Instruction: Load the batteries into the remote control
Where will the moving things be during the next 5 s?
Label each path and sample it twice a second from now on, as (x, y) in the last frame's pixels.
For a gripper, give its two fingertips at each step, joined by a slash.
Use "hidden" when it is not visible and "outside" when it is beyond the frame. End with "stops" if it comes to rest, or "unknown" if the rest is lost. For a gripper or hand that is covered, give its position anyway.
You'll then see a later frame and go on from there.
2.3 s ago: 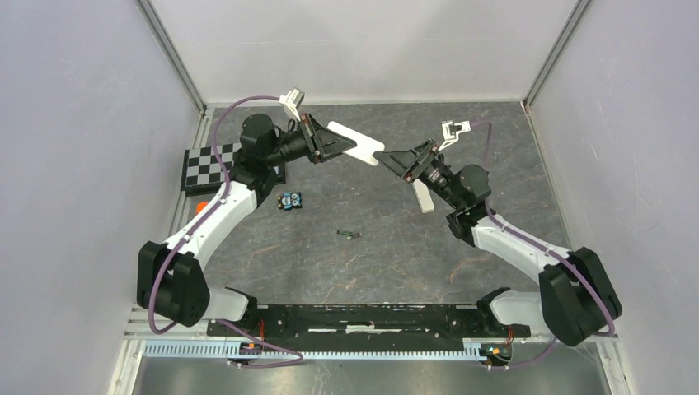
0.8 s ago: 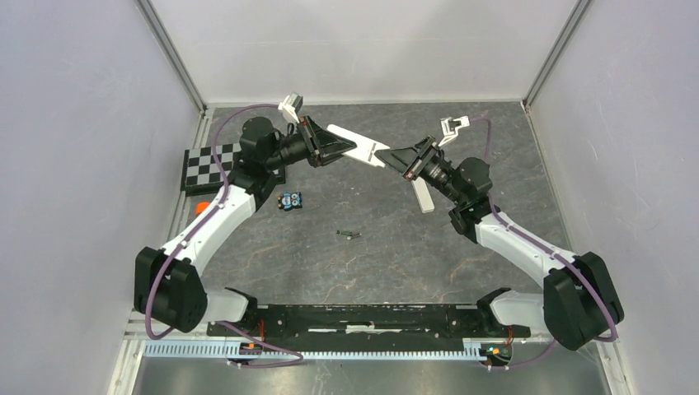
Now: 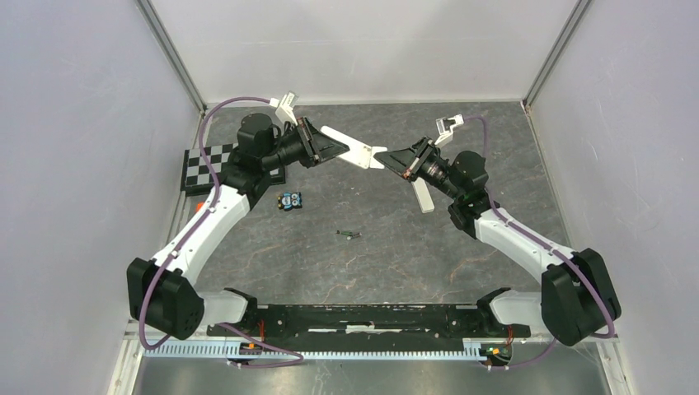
white remote control with battery compartment: (347, 147) (331, 155) (332, 156) (334, 160) (316, 151) (313, 153) (315, 155) (316, 155) (312, 152) (310, 151) (317, 151)
small white battery cover: (378, 157) (376, 195) (384, 227) (385, 231) (384, 231) (384, 231) (384, 231) (384, 231) hidden (384, 231) (384, 231)
small dark battery: (354, 236) (354, 236) (354, 236) (354, 236) (354, 236) hidden hidden hidden hidden (355, 190) (356, 139)
robot's left gripper: (345, 148)/(348, 147) (329, 155)/(332, 154) (332, 157)/(334, 157) (335, 159)/(336, 162) (316, 148)/(319, 151) (313, 151)/(316, 153) (316, 153)/(318, 156) (315, 153)/(318, 155) (313, 151)/(316, 153) (309, 148)/(312, 148) (317, 151)/(318, 150)
robot's right gripper: (377, 155)/(377, 155) (374, 191)/(374, 191) (380, 229)/(386, 229) (383, 210)/(395, 205) (351, 230)/(359, 219) (351, 241)/(354, 225) (353, 243)/(354, 234) (353, 246)/(354, 238) (351, 242)/(351, 242) (356, 199)/(356, 199) (359, 138)/(359, 138)

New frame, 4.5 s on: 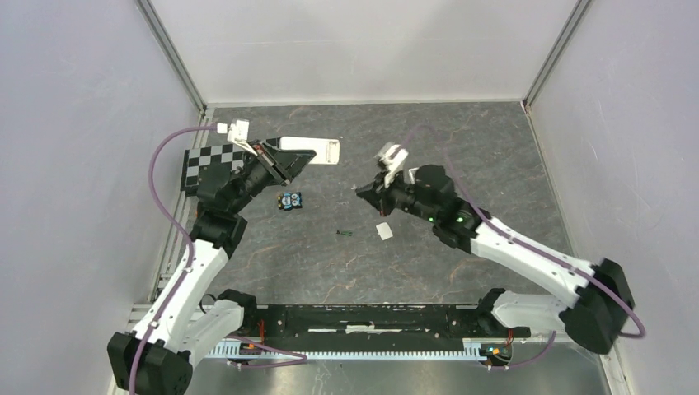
small dark battery: (355, 190) (355, 138) (344, 127) (340, 132) stops
robot's right gripper: (357, 191)/(357, 191) (358, 134)/(358, 134) (341, 129)/(341, 129) (340, 135)/(340, 135) (336, 136)/(342, 134) (344, 123)/(370, 122) (346, 133)/(359, 147) (335, 123)/(343, 140) (333, 120)/(337, 133) (332, 124)/(334, 131) (337, 126)/(343, 139)

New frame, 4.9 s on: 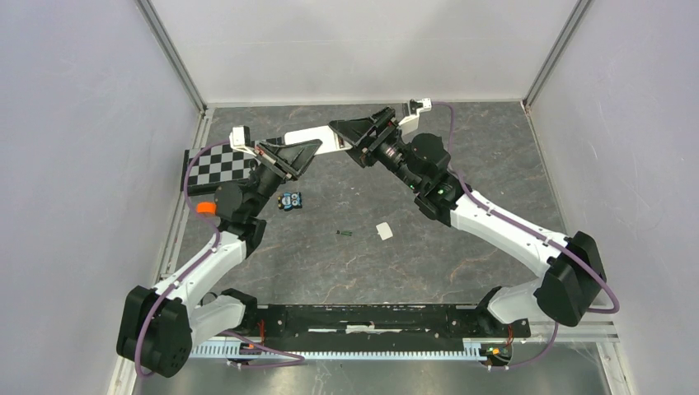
white remote control with battery compartment: (318, 140) (317, 139) (317, 139) (317, 142) (293, 154) (281, 162) stops
small dark battery: (339, 136) (339, 135) (338, 135) (338, 138) (313, 152) (299, 161) stops
small dark green battery: (344, 232) (344, 232) (344, 232) (344, 232) (344, 232) hidden (344, 232) (344, 232) (343, 234) (347, 239) (357, 244)
robot's left gripper: (320, 139)/(320, 139) (320, 139)/(319, 138) (320, 139)/(319, 138) (319, 141)/(319, 140) (291, 157)/(294, 155) (281, 165)/(285, 163) stops
robot's right gripper: (332, 122)/(338, 136) (343, 127)/(348, 134) (338, 129)/(340, 130) (344, 128)/(354, 130) (350, 178)/(365, 169) (347, 239)/(356, 221) (342, 236)/(350, 219) (336, 223)/(339, 221) (336, 232)/(337, 231) (343, 239)/(343, 238) (350, 236)/(361, 228)

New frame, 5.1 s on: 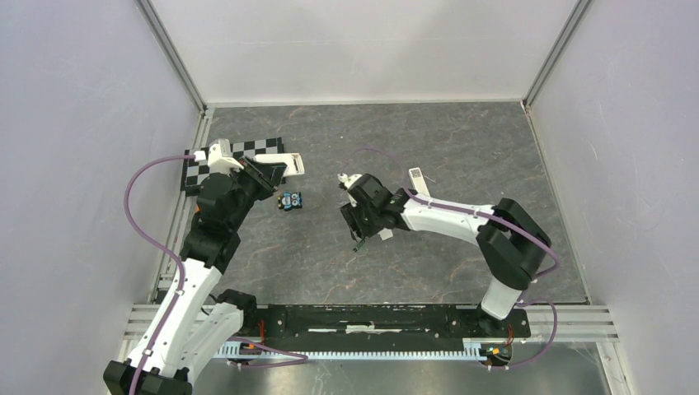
white remote control with battery compartment: (278, 165) (278, 167) (277, 168) (277, 169) (278, 169) (290, 174) (321, 186) (327, 187) stops
small dark battery: (296, 164) (295, 167) (294, 168) (293, 169) (294, 169) (306, 175) (337, 189) (344, 190) stops
small dark green battery: (358, 244) (357, 249) (363, 250) (367, 251) hidden hidden (362, 200) (351, 196) stops
robot's left gripper: (279, 165)/(283, 163) (279, 167)/(283, 165) (277, 168)/(281, 167) (277, 169)/(281, 167) (277, 169)/(281, 167) (293, 175)/(296, 174) (326, 189)/(328, 187) stops
robot's right gripper: (354, 236)/(367, 228) (355, 247)/(373, 244) (357, 240)/(366, 239) (363, 239)/(370, 237) (364, 248)/(368, 246) (375, 245)/(375, 245) (369, 200)/(369, 200) (348, 193)/(348, 193) stops

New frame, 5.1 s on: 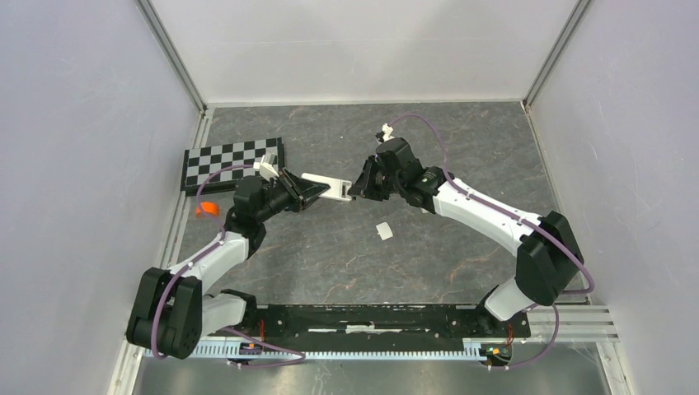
white remote control with battery compartment: (327, 188) (324, 188) (324, 189) (328, 194) (334, 202) (336, 205) stops
robot's left gripper: (327, 188)/(328, 186) (326, 188)/(327, 186) (325, 189)/(326, 186) (328, 192)/(329, 189) (337, 201)/(338, 200) (337, 207)/(338, 205) stops
robot's right gripper: (351, 192)/(352, 192) (347, 192)/(350, 192) (345, 191)/(348, 192) (342, 178)/(363, 176) (348, 213)/(359, 192) (349, 227)/(355, 208) (349, 230)/(354, 212) stops

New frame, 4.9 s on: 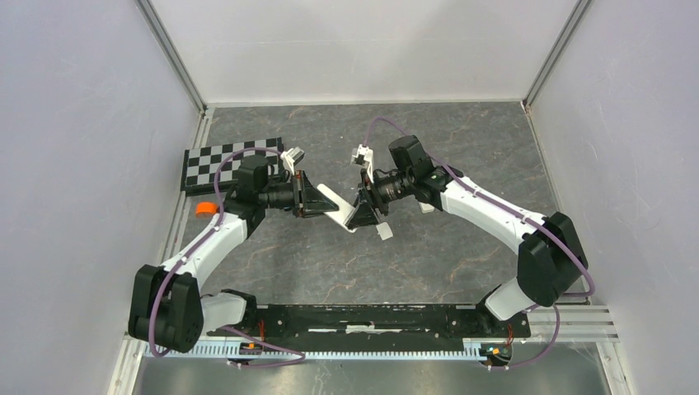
white remote control with battery compartment: (336, 207) (339, 203) (340, 202) (339, 200) (339, 199) (340, 192) (335, 193) (319, 202) (318, 214) stops
small white battery cover: (384, 231) (384, 231) (384, 231) (384, 231) (384, 231) (384, 231) (384, 231) (384, 231) (382, 229) (373, 224) (371, 225)
small dark battery: hidden (352, 215) (354, 214) (352, 212) (352, 211) (354, 203) (350, 204) (334, 209) (333, 218) stops
small dark green battery: hidden (355, 217) (357, 217) (355, 215) (355, 214) (357, 207) (353, 206) (337, 210) (336, 219) stops
robot's left gripper: (337, 209)/(338, 208) (338, 204)/(339, 203) (338, 204)/(340, 202) (338, 201)/(340, 200) (338, 200)/(340, 198) (339, 194)/(340, 192) (336, 195)/(337, 193) (318, 204)/(321, 202) (319, 216)/(321, 213) stops
robot's right gripper: (348, 225)/(350, 215) (351, 222)/(352, 210) (354, 227)/(356, 208) (356, 210)/(361, 199) (355, 210)/(360, 204) (356, 204)/(359, 196) (357, 201)/(368, 185) (386, 209)/(395, 206) (387, 234)/(396, 234) (371, 233)/(380, 233) (368, 224)/(388, 212)

